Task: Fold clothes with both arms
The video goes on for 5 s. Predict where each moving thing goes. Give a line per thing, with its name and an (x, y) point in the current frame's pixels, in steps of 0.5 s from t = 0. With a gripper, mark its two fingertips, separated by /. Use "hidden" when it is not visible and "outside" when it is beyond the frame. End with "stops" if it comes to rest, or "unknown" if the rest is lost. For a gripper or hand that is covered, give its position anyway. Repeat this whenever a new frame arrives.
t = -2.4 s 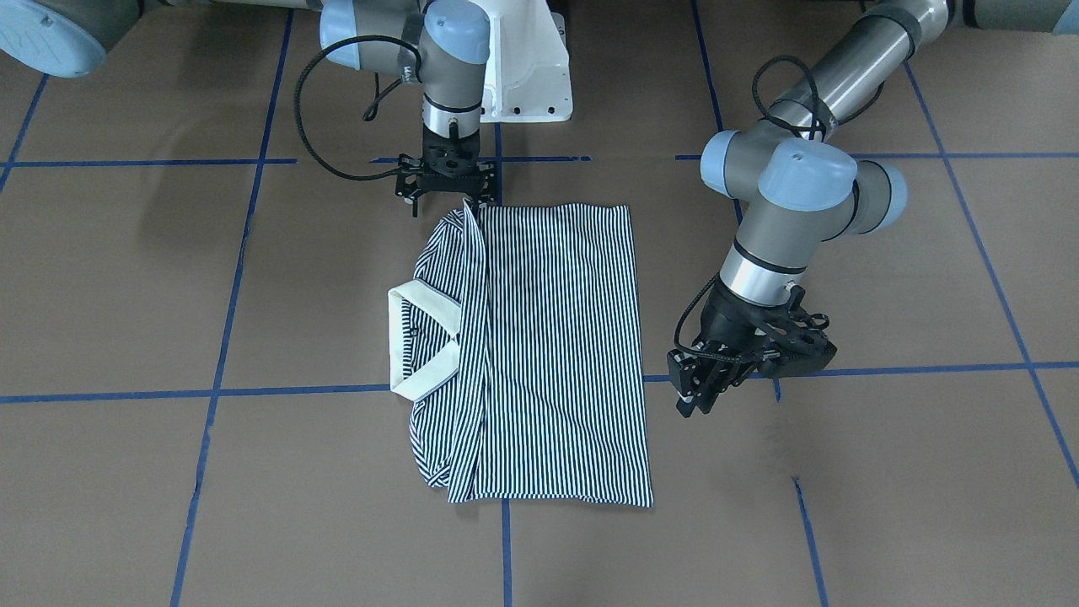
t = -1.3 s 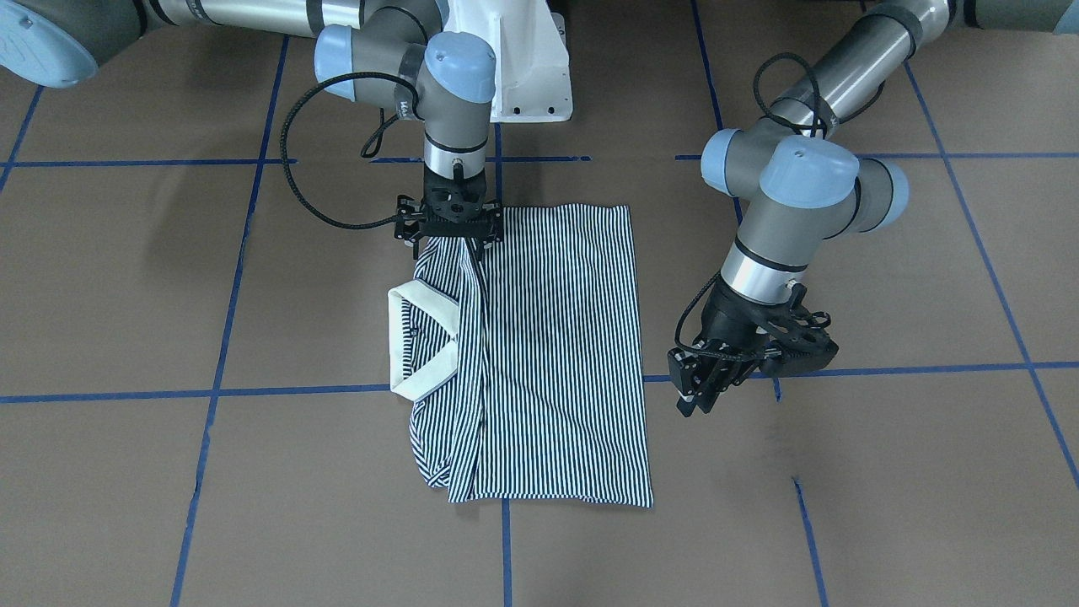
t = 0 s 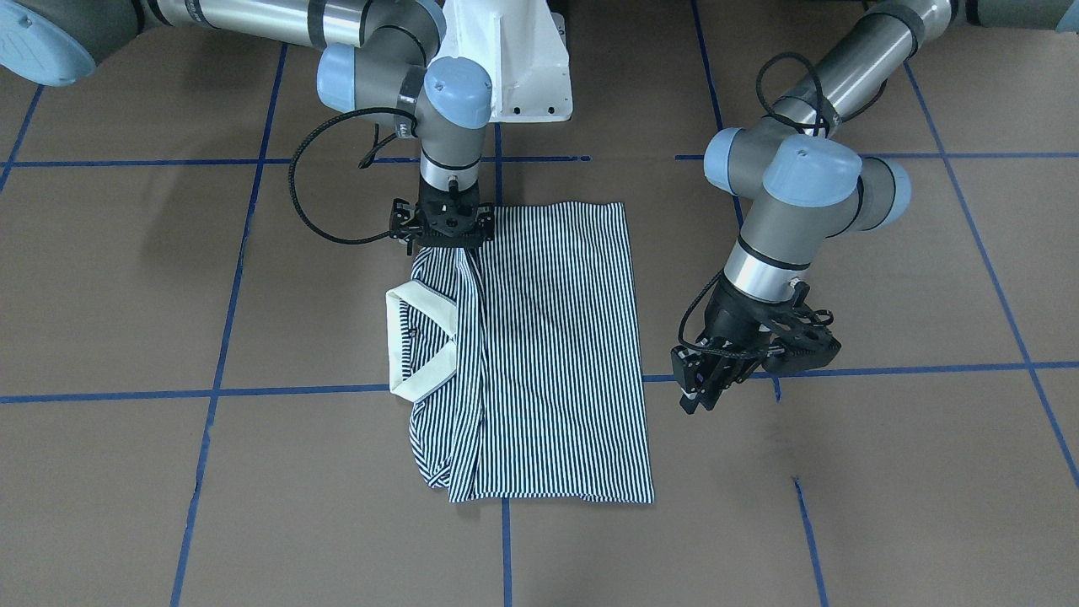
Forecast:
striped shirt with white collar: (528, 354) (525, 354) (522, 354) (521, 354) (521, 354) (521, 354) (514, 358) (506, 362) stops
robot's right gripper: (466, 253)/(411, 252) (406, 272)/(347, 273) (365, 300)/(302, 301) (448, 325)/(383, 328) (496, 333)/(435, 337) (475, 334)/(416, 337) (416, 365)/(353, 372) (376, 381)/(310, 389) (415, 321)/(352, 315) (439, 256)/(390, 237) (430, 259)/(393, 239)

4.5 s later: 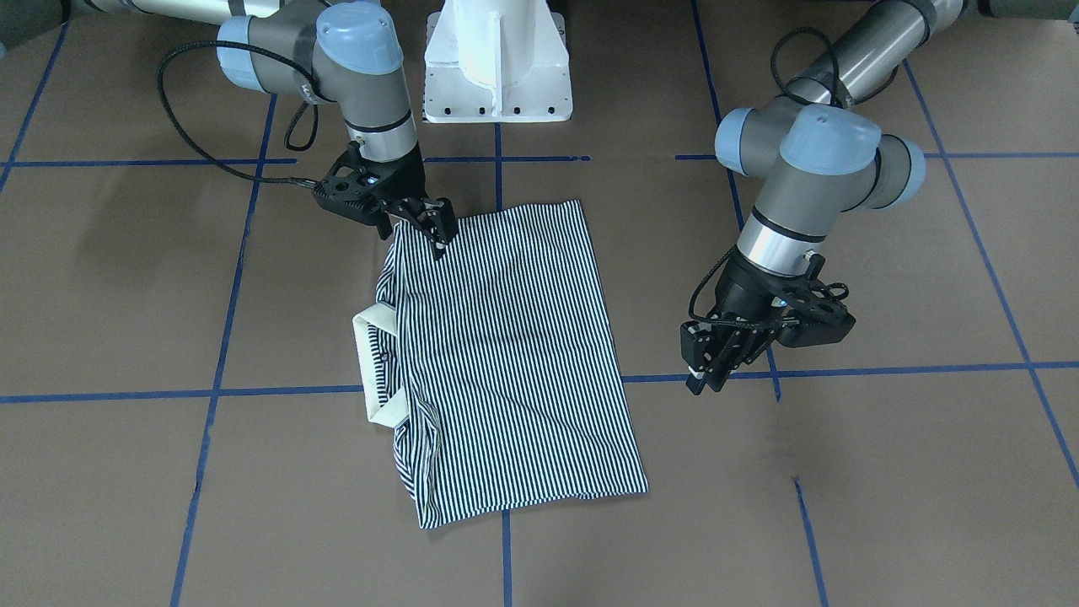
striped shirt with white collar: (504, 363) (504, 363) (504, 363) (504, 362) (502, 353) (497, 337) (497, 336) (496, 334) (496, 334) (496, 334) (495, 317)
robot's left gripper: (711, 391)/(692, 394) (710, 391)/(691, 394) (709, 391)/(690, 394) (709, 391)/(690, 393) (686, 342)/(668, 344) (615, 241)/(596, 244) (609, 208)/(587, 213) (605, 198)/(582, 204) (605, 198)/(583, 203) (601, 195)/(582, 200) (583, 187)/(582, 187)
robot's right gripper: (439, 257)/(389, 238) (431, 258)/(394, 239) (418, 261)/(394, 247) (409, 254)/(408, 253) (424, 230)/(423, 229) (430, 204)/(428, 204) stops

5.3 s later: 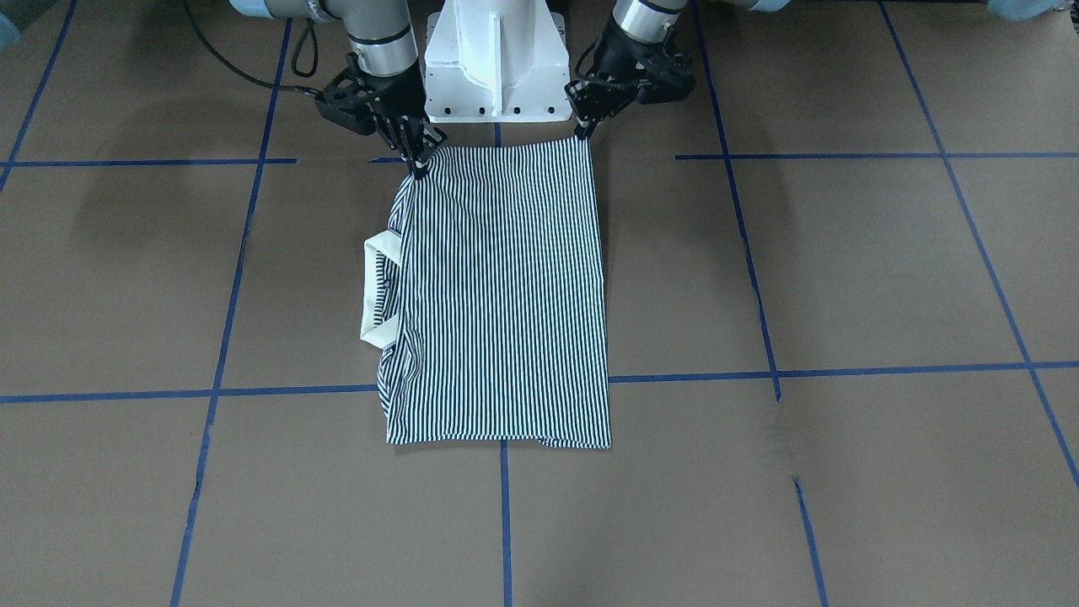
striped shirt with white collar: (494, 298) (495, 309) (497, 320) (498, 331) (500, 342) (501, 353) stops
robot's left gripper: (580, 141)/(579, 142) (587, 113)/(586, 113) (598, 225)/(597, 225) (612, 311)/(611, 311) (636, 409)/(623, 412) (619, 400)/(599, 403) (559, 357)/(559, 357) (559, 384)/(559, 384) (595, 472)/(595, 472) (721, 466)/(720, 466) (981, 439)/(980, 439)
robot's right gripper: (422, 177)/(420, 177) (409, 150)/(407, 149) (394, 252)/(392, 251) (417, 361)/(415, 359) (407, 442)/(395, 432) (414, 447)/(379, 417) (442, 405)/(396, 373) (443, 399)/(396, 369) (440, 398)/(394, 368) (360, 427)/(310, 399) (142, 430)/(80, 414)

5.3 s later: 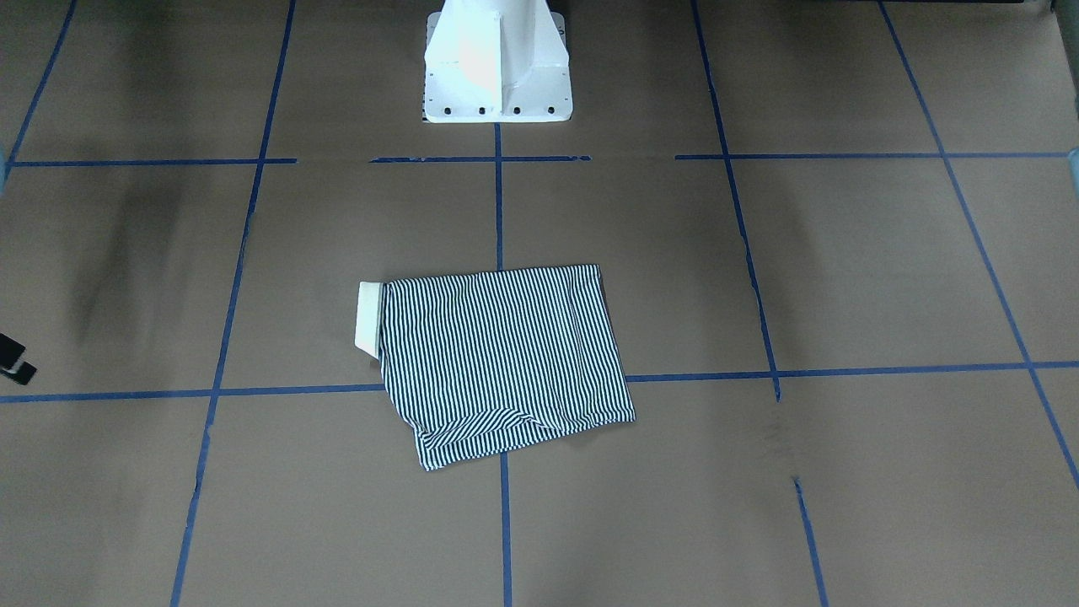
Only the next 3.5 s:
robot's right gripper: (32, 381)/outside outside outside outside outside outside stops

